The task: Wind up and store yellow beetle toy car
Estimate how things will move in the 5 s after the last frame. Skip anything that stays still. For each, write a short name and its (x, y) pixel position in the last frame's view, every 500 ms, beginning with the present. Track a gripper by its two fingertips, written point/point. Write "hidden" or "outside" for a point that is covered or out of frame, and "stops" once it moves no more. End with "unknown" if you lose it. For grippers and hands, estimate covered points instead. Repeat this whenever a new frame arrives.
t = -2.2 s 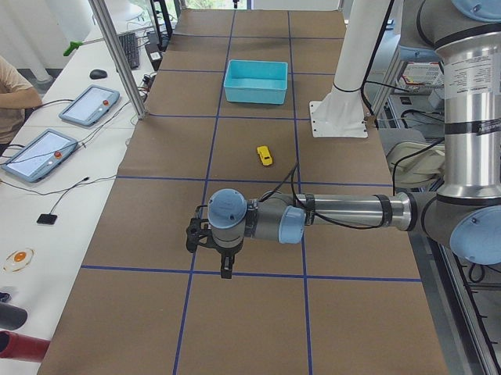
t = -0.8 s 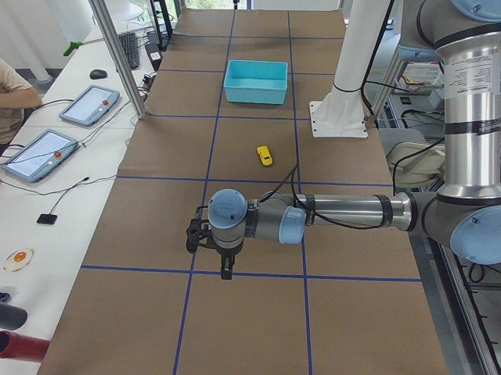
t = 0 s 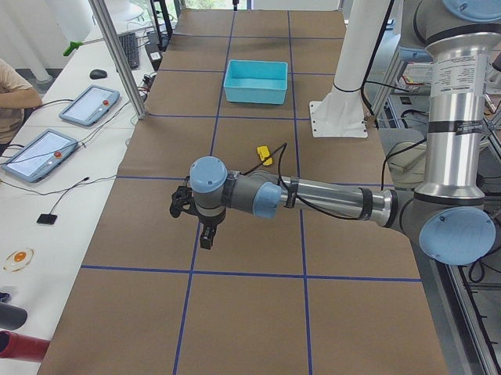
robot's left gripper: (209, 244)/(217, 219) (201, 218)/(213, 197) (205, 193)/(220, 176) (218, 167)/(233, 154) (236, 148)/(252, 138) (249, 139)/(266, 134) (254, 138)/(273, 137) (253, 140)/(271, 140) (253, 145)/(271, 143) (252, 147)/(270, 145) (251, 149)/(269, 147)

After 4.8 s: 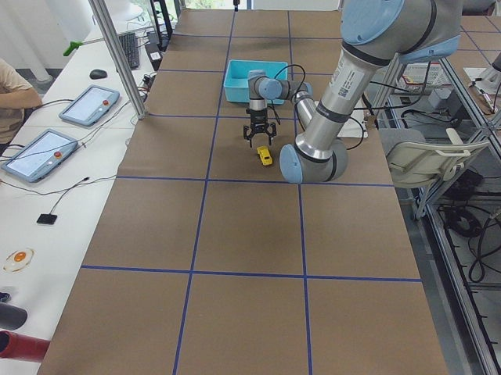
yellow beetle toy car: (265, 155) (265, 156) (265, 156) (265, 156) (258, 152) (246, 151) (241, 153) (241, 156) (240, 160) (240, 164) (240, 167)
robot's left gripper: (252, 148)/(269, 146) (251, 151)/(268, 149) (253, 152)/(270, 149) (257, 153)/(270, 150) (256, 149)/(266, 147) (241, 147)/(251, 146) (233, 148)/(243, 147) (236, 149)/(246, 148) (236, 154)/(246, 153) (235, 157)/(246, 157) (235, 161)/(246, 160)

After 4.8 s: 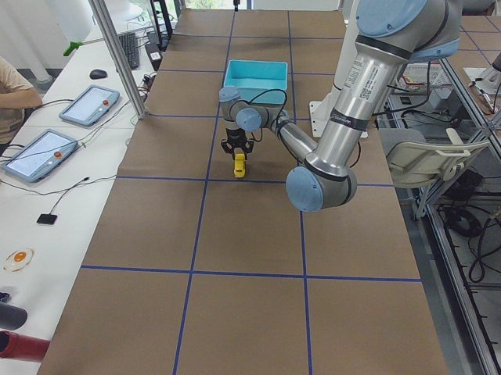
yellow beetle toy car: (240, 166) (240, 168) (240, 171) (240, 174) (240, 177) (239, 181) (239, 184) (238, 188) (238, 191) (238, 196) (237, 200)
robot's left gripper: (235, 159)/(246, 159) (235, 162)/(246, 162) (236, 165)/(246, 165) (236, 167)/(246, 167) (235, 170)/(246, 170) (235, 175)/(246, 175) (234, 178)/(245, 179) (234, 182)/(245, 182) (234, 184)/(245, 185) (234, 188)/(244, 189) (234, 192)/(245, 193)

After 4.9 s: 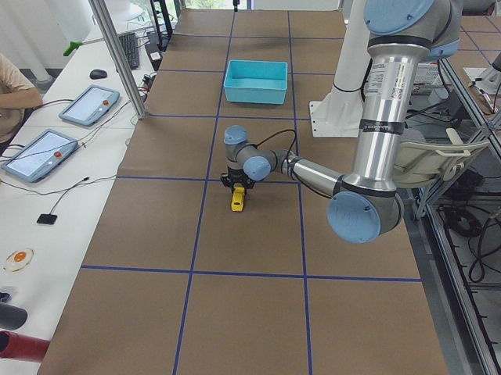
yellow beetle toy car: (237, 199) (238, 202) (239, 206) (239, 208) (244, 184) (250, 159) (256, 116) (258, 111) stops
robot's left gripper: (234, 191)/(245, 193) (234, 195)/(246, 196) (235, 198)/(246, 199) (236, 201)/(247, 202) (236, 202)/(247, 203) (231, 200)/(251, 202) (231, 200)/(251, 202) (230, 200)/(250, 202) (219, 204)/(241, 202) (203, 207)/(221, 196) (196, 230)/(211, 211)
robot's right gripper: (239, 14)/(241, 8) (240, 17)/(242, 10) (240, 17)/(242, 10) (240, 17)/(242, 10) (240, 17)/(242, 10) (240, 17)/(242, 10) (240, 17)/(242, 10) (240, 17)/(242, 11) (239, 19)/(240, 12) (229, 18)/(230, 10) (235, 21)/(231, 14)

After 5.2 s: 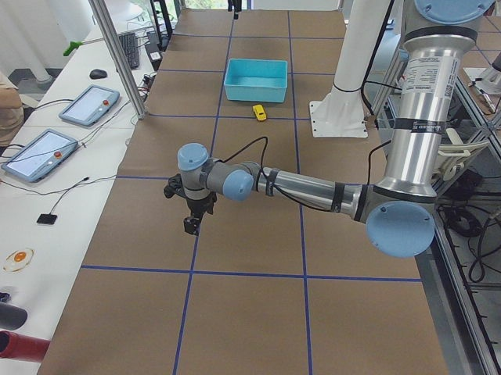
robot's left gripper: (197, 238)/(209, 218) (205, 262)/(213, 236) (208, 268)/(214, 242) (210, 270)/(216, 244) (210, 271)/(217, 244) stops
robot's right gripper: (241, 24)/(235, 17) (263, 41)/(248, 37) (272, 57)/(255, 55) (274, 79)/(256, 78) (273, 91)/(256, 90) (269, 100)/(253, 99) (268, 103)/(252, 102) (267, 108)/(250, 107) (267, 112)/(251, 112) (265, 114)/(255, 114) (265, 111)/(256, 111)

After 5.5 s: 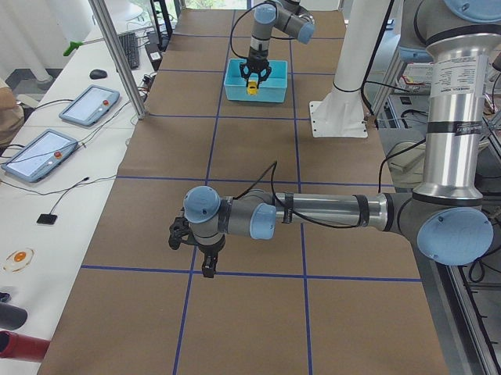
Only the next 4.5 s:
yellow beetle toy car: (252, 87) (252, 76) (251, 65) (253, 72) (255, 79) (255, 84) stops
robot's right gripper: (255, 85)/(245, 84) (250, 60)/(241, 58) (256, 66)/(248, 65) (258, 79)/(251, 79) (261, 87)/(253, 86) (264, 86)/(251, 85) (260, 74)/(244, 72) (238, 44)/(227, 36) (231, 19)/(230, 12) (237, 16)/(238, 10)

